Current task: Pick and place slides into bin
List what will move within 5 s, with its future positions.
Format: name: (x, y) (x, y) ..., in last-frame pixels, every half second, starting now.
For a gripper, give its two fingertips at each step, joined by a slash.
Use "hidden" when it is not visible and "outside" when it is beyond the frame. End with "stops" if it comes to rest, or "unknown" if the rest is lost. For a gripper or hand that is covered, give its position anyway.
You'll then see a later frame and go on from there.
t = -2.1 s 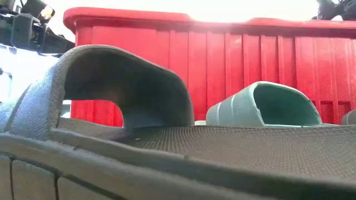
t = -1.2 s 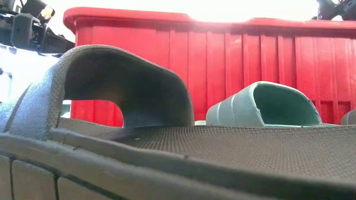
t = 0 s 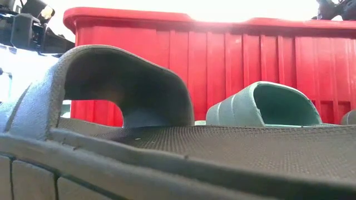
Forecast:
left gripper: (81, 51)/(76, 47) (87, 47)/(81, 42) (88, 1)/(82, 0) outside outside outside outside outside (68, 78)/(92, 69) (74, 95)/(96, 89) (78, 96)/(100, 92)
right gripper: (309, 42)/(320, 42) (309, 42)/(320, 42) (309, 42)/(320, 42) (305, 32)/(318, 34) (311, 25)/(320, 26) (317, 21)/(323, 21) outside outside outside outside outside

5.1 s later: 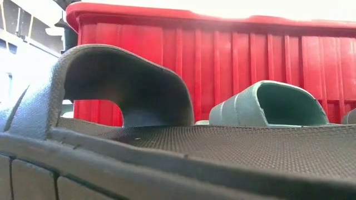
red plastic bin: (220, 74) (220, 74) (221, 73) (222, 73) (223, 73) (223, 73) (224, 72) (226, 71) (228, 71) (229, 70) (231, 69)
green slide sandal: (273, 113) (273, 113) (274, 113) (277, 113) (279, 112) (281, 112) (287, 112) (294, 111) (301, 110) (307, 109) (311, 109)
left gripper: (79, 96)/(100, 92) (82, 95)/(101, 92) (83, 96)/(101, 93) (79, 100)/(98, 96) (72, 105)/(94, 99) (66, 109)/(90, 102) (66, 107)/(90, 101) (69, 104)/(91, 98) (71, 101)/(92, 95) (76, 85)/(95, 76) (81, 69)/(99, 58)

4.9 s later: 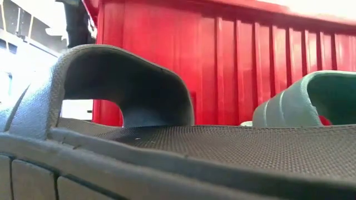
red plastic bin: (231, 69) (231, 69) (231, 69) (231, 69) (231, 69) (231, 69) (229, 70) (222, 72) (219, 73) stops
left gripper: (81, 69)/(99, 58) outside outside outside outside outside (264, 16)/(273, 16) (234, 19)/(241, 19) (224, 12)/(229, 12) outside outside

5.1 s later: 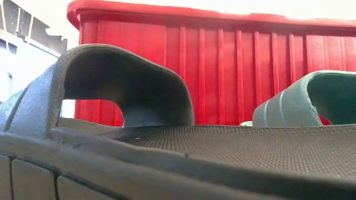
green slide sandal: (311, 109) (306, 111) (300, 112) (300, 110) (303, 108) hidden hidden hidden hidden hidden hidden
right gripper: outside outside (275, 89)/(298, 107) (282, 98)/(298, 111) (289, 107)/(297, 116) outside (195, 36)/(205, 36) outside outside outside outside

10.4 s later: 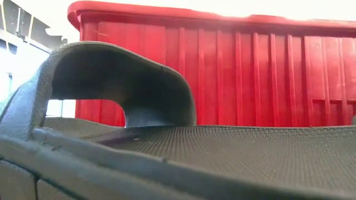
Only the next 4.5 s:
black slide sandal: (151, 142) (151, 142) (151, 142) (151, 142) (151, 142) (151, 142) (154, 143) (156, 144) (140, 144) (67, 139)
left gripper: outside outside outside outside outside outside outside outside (71, 73)/(65, 78) (18, 92)/(13, 96)

